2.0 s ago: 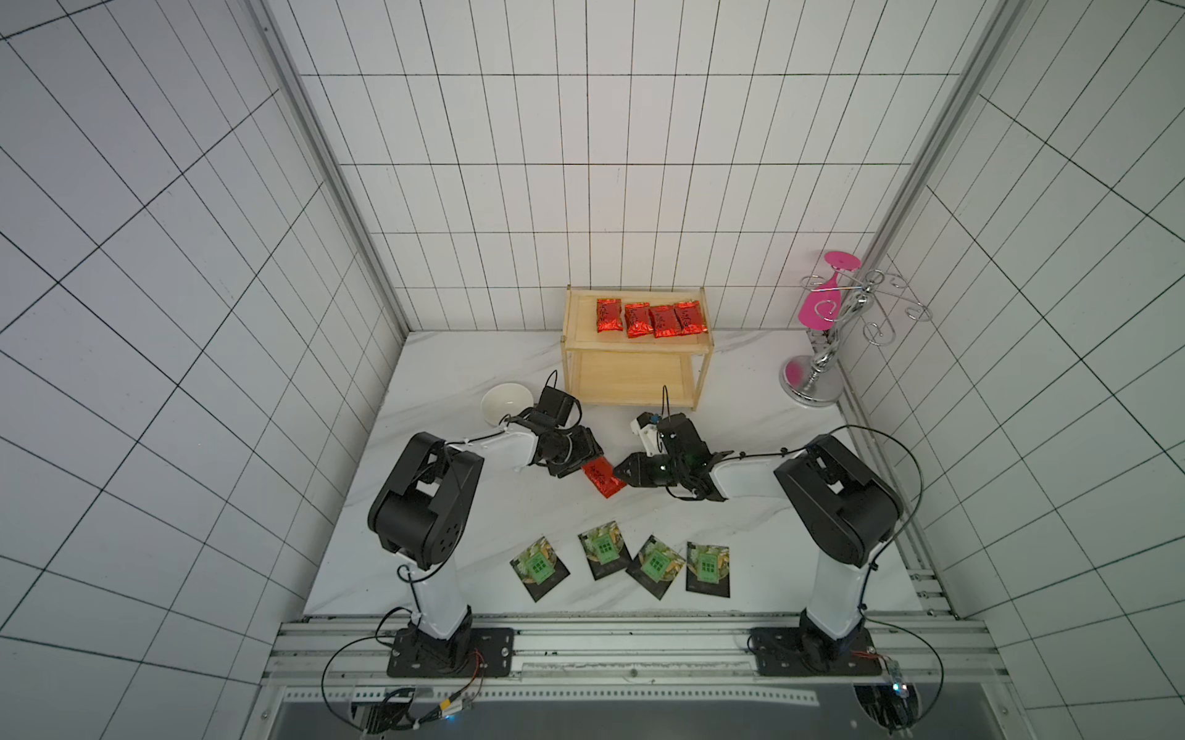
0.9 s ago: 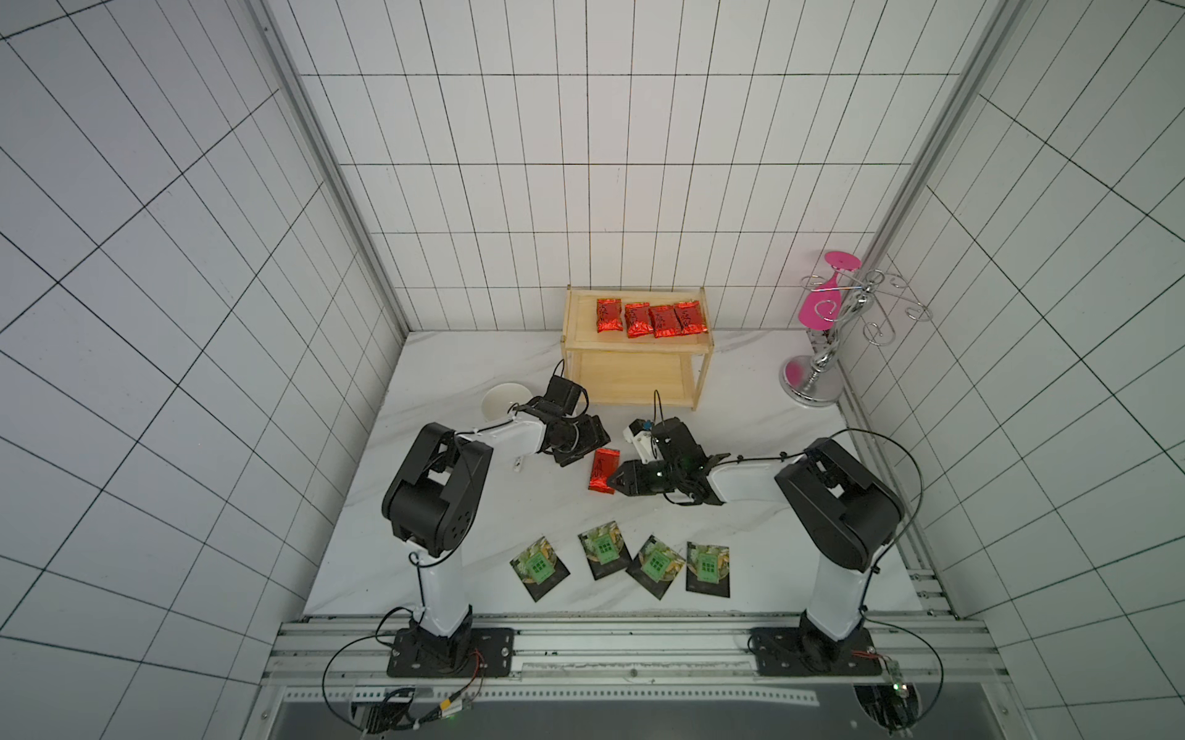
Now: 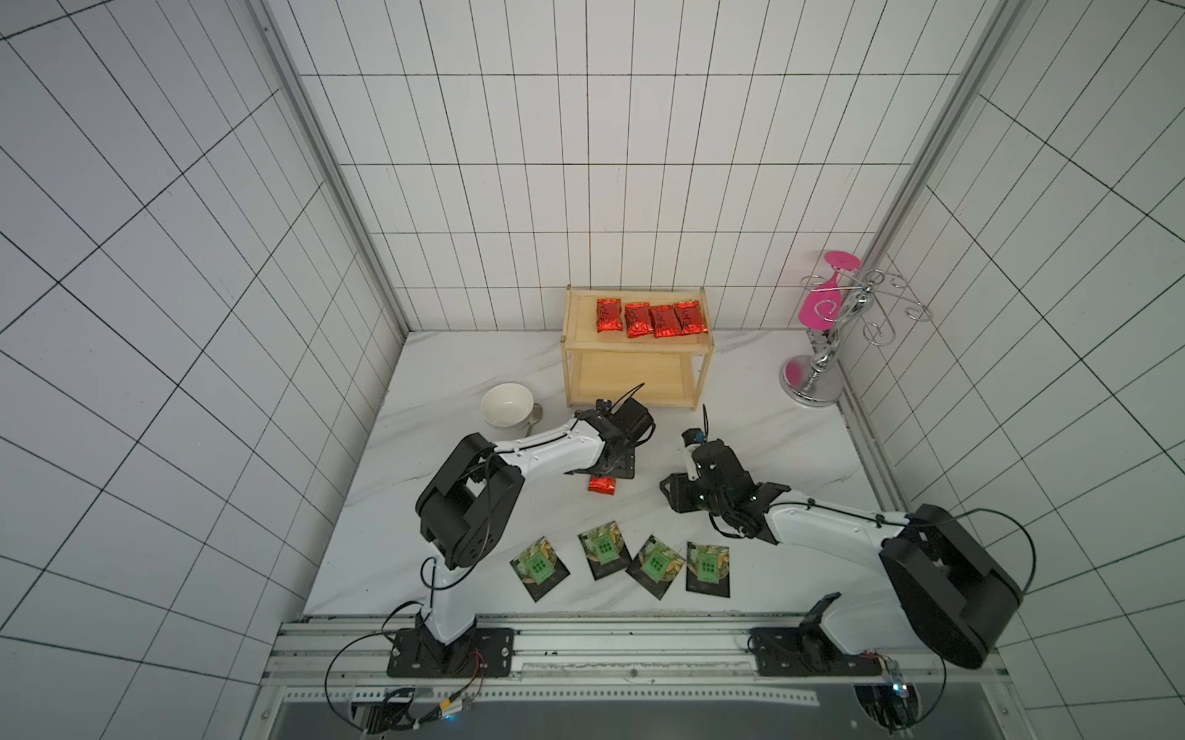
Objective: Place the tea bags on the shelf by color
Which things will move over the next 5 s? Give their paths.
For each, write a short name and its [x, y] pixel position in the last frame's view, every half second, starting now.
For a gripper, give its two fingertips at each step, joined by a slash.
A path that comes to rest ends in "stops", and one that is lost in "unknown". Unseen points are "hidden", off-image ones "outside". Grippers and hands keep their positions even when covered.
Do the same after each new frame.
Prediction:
red tea bag: [604, 472] [604, 472] [603, 472] [602, 472] [600, 468] [596, 429] [585, 359] hidden hidden hidden hidden
robot's left gripper: [576, 462]/[618, 466] [583, 470]/[621, 475] [590, 471]/[617, 473] [589, 470]/[614, 472] [589, 468]/[613, 469] [584, 426]/[609, 426] [569, 353]/[596, 352] [561, 317]/[588, 316] [566, 300]/[592, 298] stops

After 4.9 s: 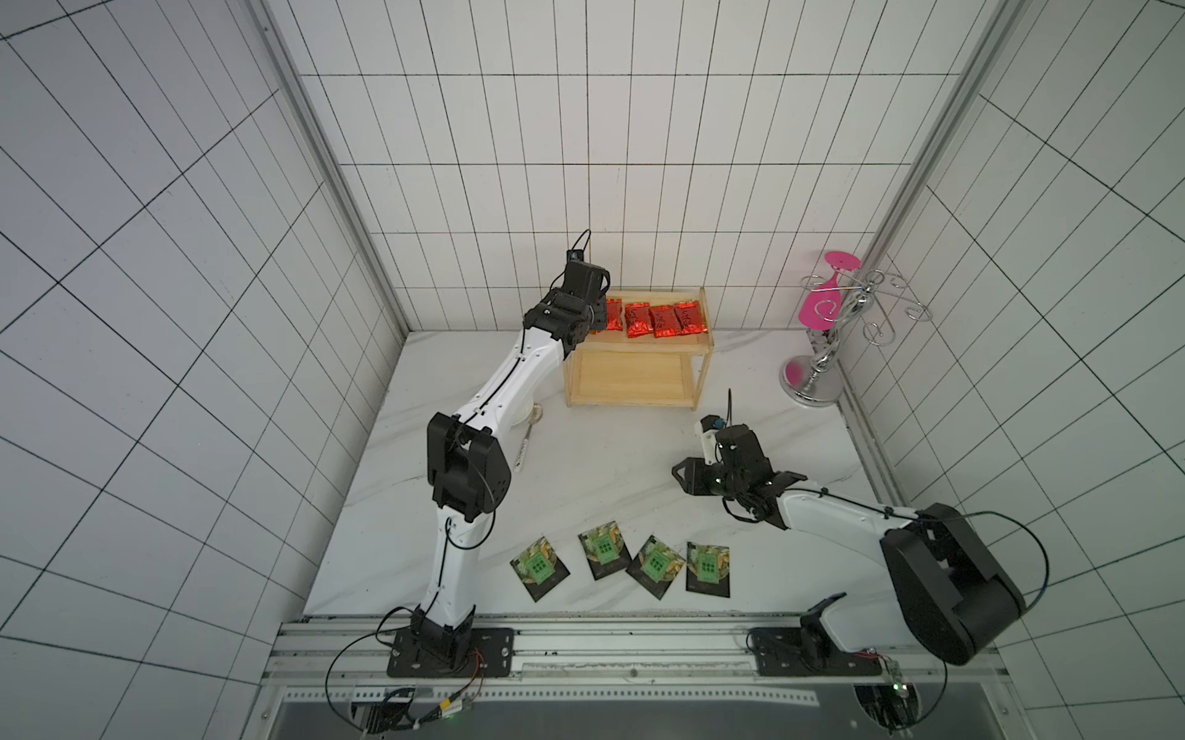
green tea bag: [605, 549] [605, 549] [605, 549] [605, 548] [601, 543] [600, 542] [601, 533] [604, 520] stops
robot's left gripper: [571, 306]/[598, 305] [568, 310]/[598, 307] [562, 423]/[598, 418] [548, 473]/[580, 462] [541, 506]/[571, 493] [537, 508]/[567, 493] [541, 520]/[569, 503] [562, 516]/[585, 503] [575, 515]/[593, 506] [584, 508]/[598, 501] [591, 505]/[594, 503]
robot's right gripper: [672, 471]/[686, 471] [674, 469]/[688, 469] [635, 518]/[651, 505] [613, 569]/[630, 539] [616, 554]/[635, 527] [613, 571]/[632, 538] [602, 550]/[626, 519] [608, 485]/[623, 474] [608, 496]/[610, 495] stops

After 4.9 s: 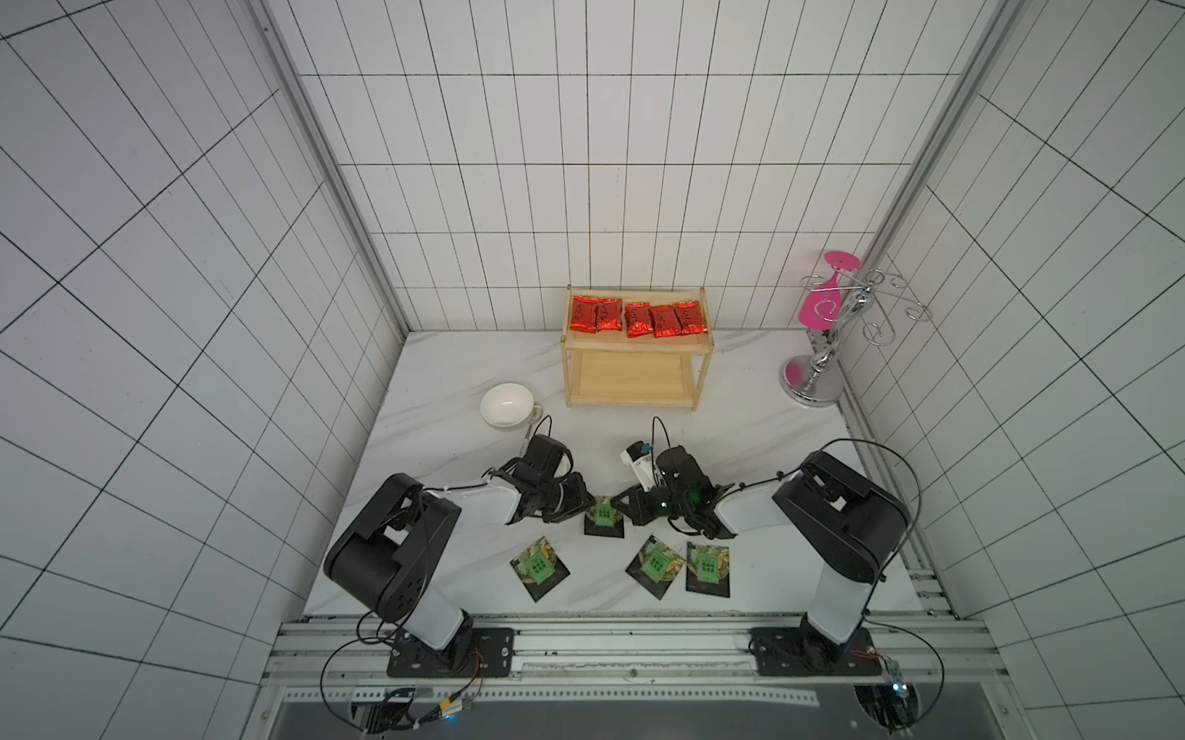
green tea bag: [605, 516] [603, 493] [607, 464] [608, 450] [609, 434] [612, 412] [605, 396] [593, 381] stops
robot's left gripper: [591, 505]/[595, 503] [587, 490]/[587, 490] [592, 447]/[593, 446] [592, 438]/[592, 438] [591, 438]/[591, 438] [563, 432]/[574, 416] [535, 433]/[553, 413] [529, 441]/[547, 421] stops
robot's right gripper: [611, 503]/[613, 502] [616, 475]/[624, 474] [622, 457]/[630, 468] [624, 456]/[624, 459] [625, 456]/[625, 457] [632, 429]/[633, 429] [612, 392]/[612, 393] [598, 376]/[599, 376] [596, 380]/[597, 380] [594, 381]/[599, 387] [600, 382]/[608, 391]

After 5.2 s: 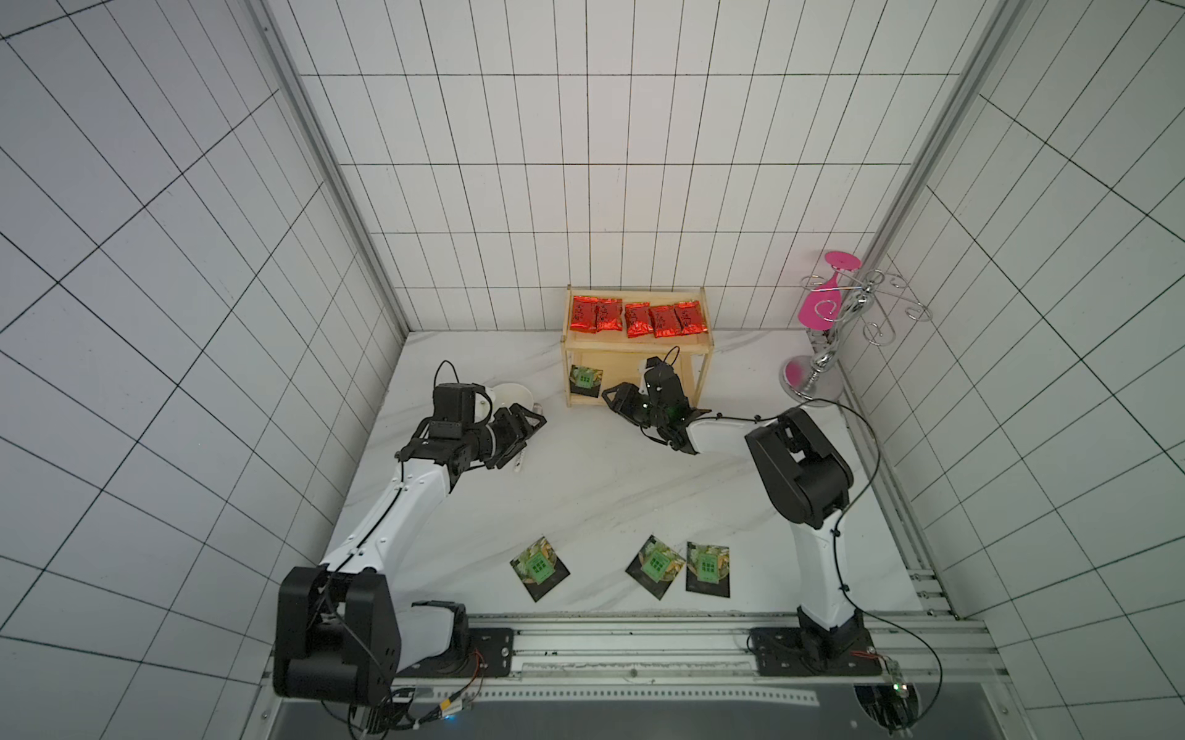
green tea bag: [539, 568] [539, 568] [539, 568] [546, 558] [561, 535] [572, 519] [583, 516] [583, 516] [585, 512] [587, 501] [598, 450]
robot's left gripper: [525, 441]/[544, 420] [502, 455]/[524, 432] [481, 471]/[501, 445] [490, 481]/[509, 455] [505, 494]/[524, 468] [541, 520]/[563, 502] [557, 524]/[577, 509] [557, 515]/[576, 498] [577, 504]/[584, 498] [576, 504]/[576, 504] [587, 436]/[587, 435]
robot's right gripper: [602, 393]/[613, 401] [559, 505]/[579, 486] [526, 570]/[542, 529] [545, 544]/[564, 509] [585, 501]/[609, 476] [578, 493]/[589, 484] [592, 494]/[595, 493] [594, 502]/[595, 501] [596, 501]/[597, 500] [611, 475]/[618, 475] [616, 450]/[623, 466]

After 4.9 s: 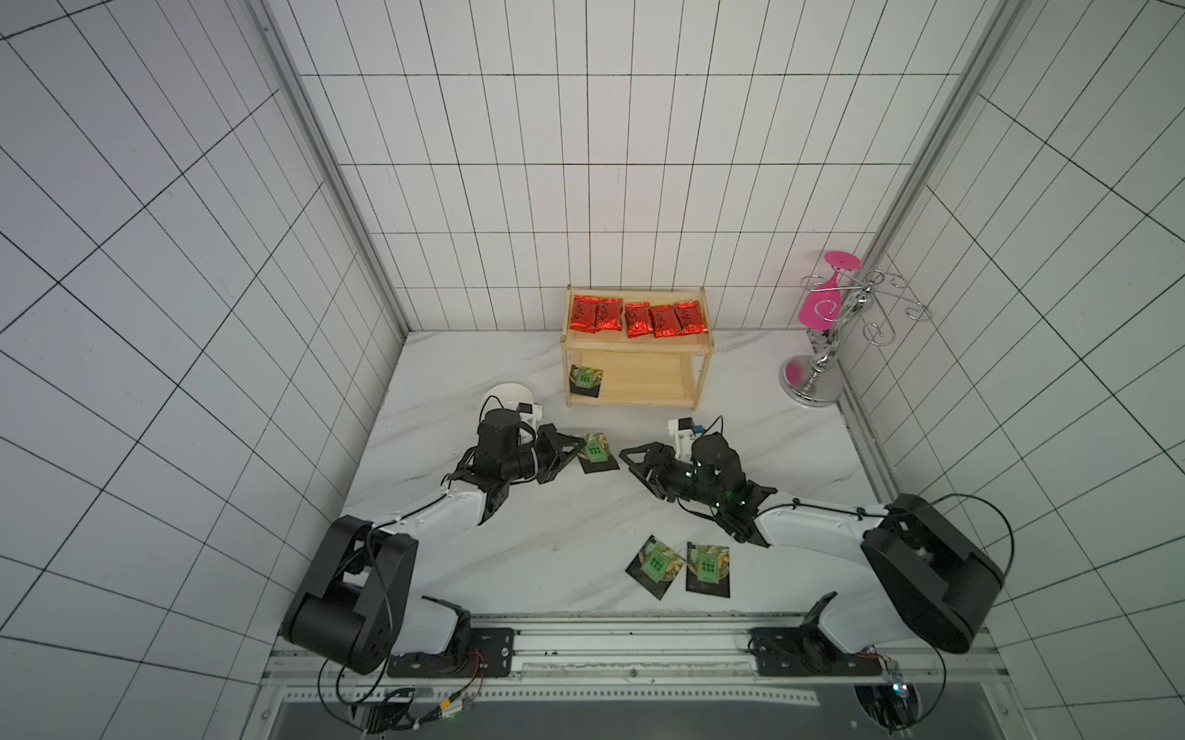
green tea bag: [596, 453] [603, 438] [605, 435] [612, 433] [621, 399] [621, 387] stops
robot's left gripper: [585, 443]/[585, 443] [592, 428]/[592, 428] [595, 429]/[595, 429] [572, 423]/[582, 406] [551, 431]/[562, 413] [540, 439]/[552, 421] stops
robot's right gripper: [620, 454]/[629, 467] [613, 441]/[612, 452] [614, 441]/[613, 441] [619, 444]/[619, 444] [626, 403]/[626, 403] [626, 392]/[626, 393] [625, 395]/[625, 395] [621, 390]/[621, 391] [619, 390]/[619, 391] [615, 382]/[620, 391] [613, 382]/[622, 394]

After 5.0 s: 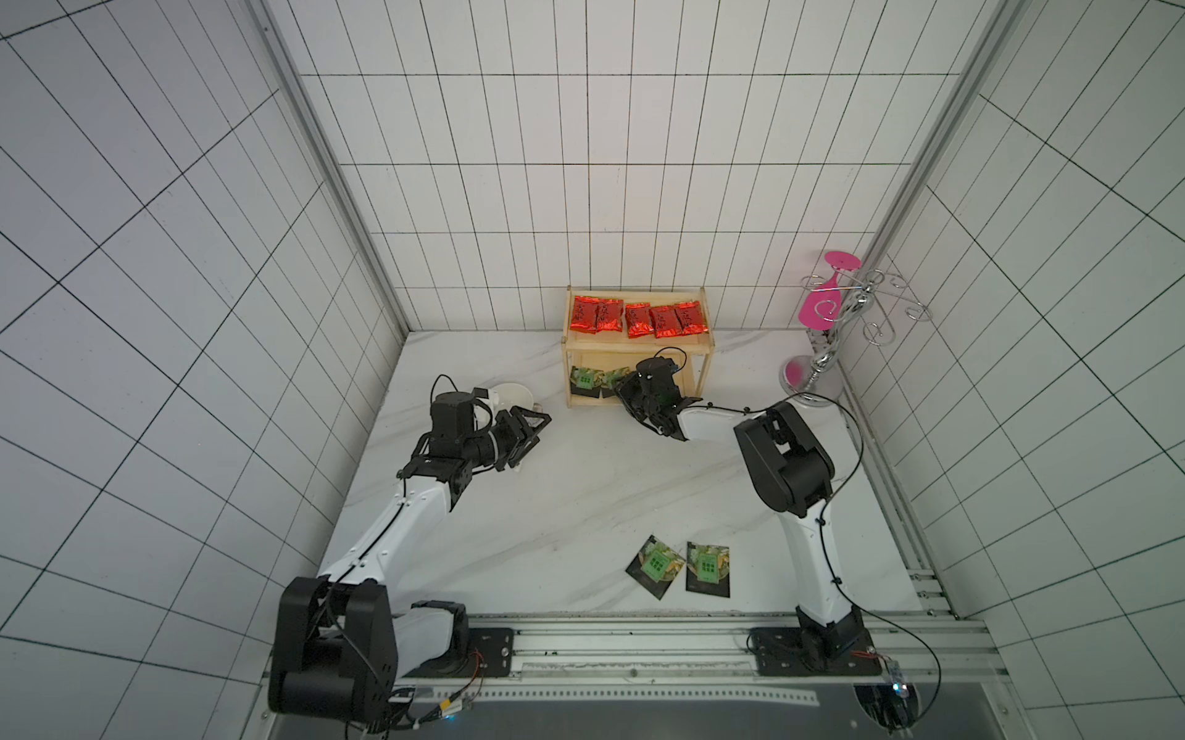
green tea bag: [655, 566] [655, 566] [655, 566] [655, 566] [655, 566] [655, 566] [655, 566] [655, 566] [652, 564] [632, 518] [631, 507]
robot's left gripper: [538, 437]/[549, 418] [537, 434]/[547, 415] [537, 434]/[547, 415] [535, 434]/[546, 415] [547, 437]/[563, 420] [564, 470]/[585, 458] [564, 483]/[586, 471] [555, 489]/[576, 476] [554, 488]/[574, 474] [554, 492]/[573, 478] [577, 506]/[597, 494]
robot's right gripper: [613, 382]/[622, 394] [608, 388]/[620, 399] [609, 392]/[623, 402] [603, 405]/[620, 411] [594, 435]/[611, 434] [628, 533]/[646, 519] [652, 578]/[671, 562] [655, 576]/[668, 565] [655, 572]/[664, 565] [632, 522]/[640, 515] [642, 504]/[654, 500]

